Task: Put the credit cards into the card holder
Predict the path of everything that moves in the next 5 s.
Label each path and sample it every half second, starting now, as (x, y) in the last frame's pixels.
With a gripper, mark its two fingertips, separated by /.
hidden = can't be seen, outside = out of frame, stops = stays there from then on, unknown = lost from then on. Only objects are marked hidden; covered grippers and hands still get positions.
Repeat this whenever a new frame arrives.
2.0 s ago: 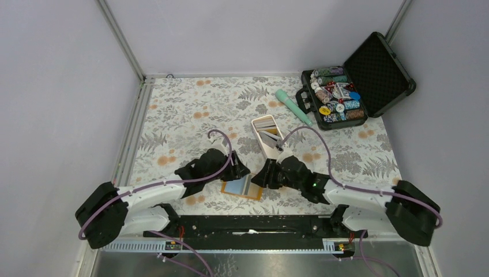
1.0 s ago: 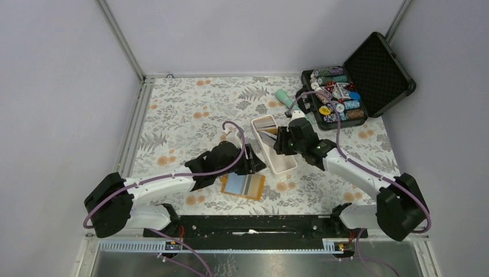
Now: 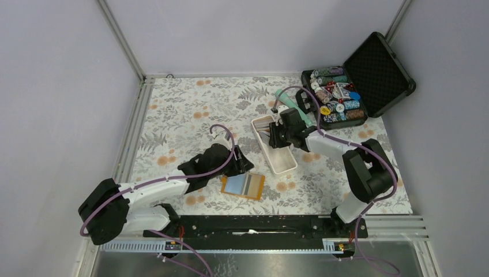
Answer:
silver credit card: (270, 137) (270, 137) (269, 134) (273, 131) (270, 140) (268, 144) (265, 147) (264, 152) (264, 160) (264, 169) (263, 168)
robot's left gripper: (244, 166)/(253, 164) (240, 168)/(248, 166) (238, 165)/(246, 163) (233, 156)/(249, 154) (246, 146)/(256, 150) (256, 148)/(258, 152) (260, 149)/(260, 151) (262, 150)/(262, 150) (260, 163)/(260, 163) stops
robot's right gripper: (270, 143)/(275, 142) (268, 143)/(268, 143) (267, 137)/(267, 137) (277, 132)/(277, 132) (271, 146)/(271, 146) (270, 150)/(270, 150) (268, 152)/(268, 152) (269, 158)/(269, 154) (267, 161)/(267, 158) (267, 165)/(267, 164) (266, 166)/(266, 166)

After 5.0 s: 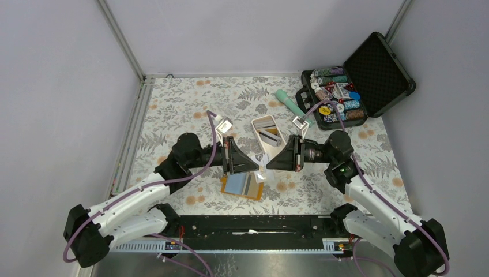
silver credit card: (263, 168) (264, 164) (265, 169) (260, 176) (255, 179) (252, 180) stops
robot's left gripper: (260, 166)/(260, 166) (248, 156)/(258, 163) (220, 158)/(235, 159) (219, 177)/(235, 173) (221, 181)/(232, 177) stops
robot's right gripper: (266, 166)/(266, 166) (267, 162)/(267, 162) (270, 164)/(270, 164) (263, 178)/(263, 178) (257, 176)/(257, 176) (255, 178)/(255, 178) stops

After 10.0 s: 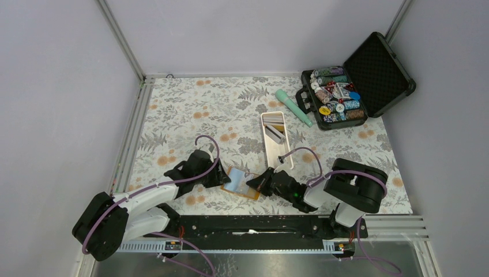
orange card holder with blue sleeves: (241, 184) (241, 184) (241, 184) (241, 184) (242, 184) (246, 186) (251, 187) (257, 186) (263, 185) (267, 185) (267, 185)
robot's left gripper: (223, 182)/(230, 180) (222, 182)/(229, 181) (222, 182)/(229, 181) (222, 182)/(229, 181) (222, 182)/(229, 180) (222, 181)/(229, 180) (223, 180)/(231, 178) (226, 179)/(236, 178) (228, 180)/(239, 179) (239, 185)/(249, 184) (243, 187)/(250, 186)
robot's right gripper: (248, 183)/(248, 183) (248, 184)/(248, 184) (247, 183)/(247, 183) (246, 183)/(246, 183) (245, 182)/(248, 184) (245, 182)/(251, 186) (249, 182)/(258, 185) (252, 182)/(263, 184) (254, 182)/(268, 183) (258, 183)/(271, 183) (257, 184)/(268, 184)

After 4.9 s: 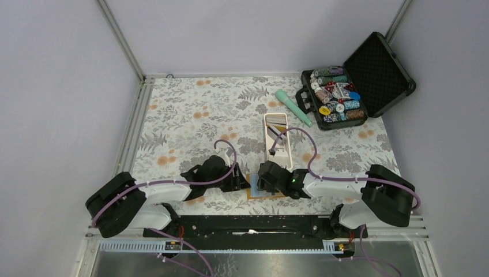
robot's left gripper: (242, 187)/(250, 186) (245, 187)/(248, 187) (245, 187)/(247, 187) (245, 187)/(247, 187) (245, 187)/(246, 187) (245, 187)/(246, 187) (245, 187)/(246, 187) (245, 187)/(246, 187) (245, 187)/(245, 187) (243, 186)/(243, 186) (233, 184)/(237, 184)

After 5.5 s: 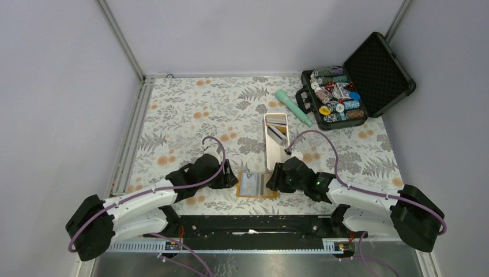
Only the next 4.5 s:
robot's left gripper: (227, 181)/(237, 180) (238, 181)/(247, 180) (244, 182)/(251, 181) (242, 184)/(249, 183) (242, 185)/(249, 184) (245, 185)/(252, 184) (247, 184)/(253, 183) (251, 184)/(257, 184) (259, 181)/(265, 180) (264, 184)/(270, 183)

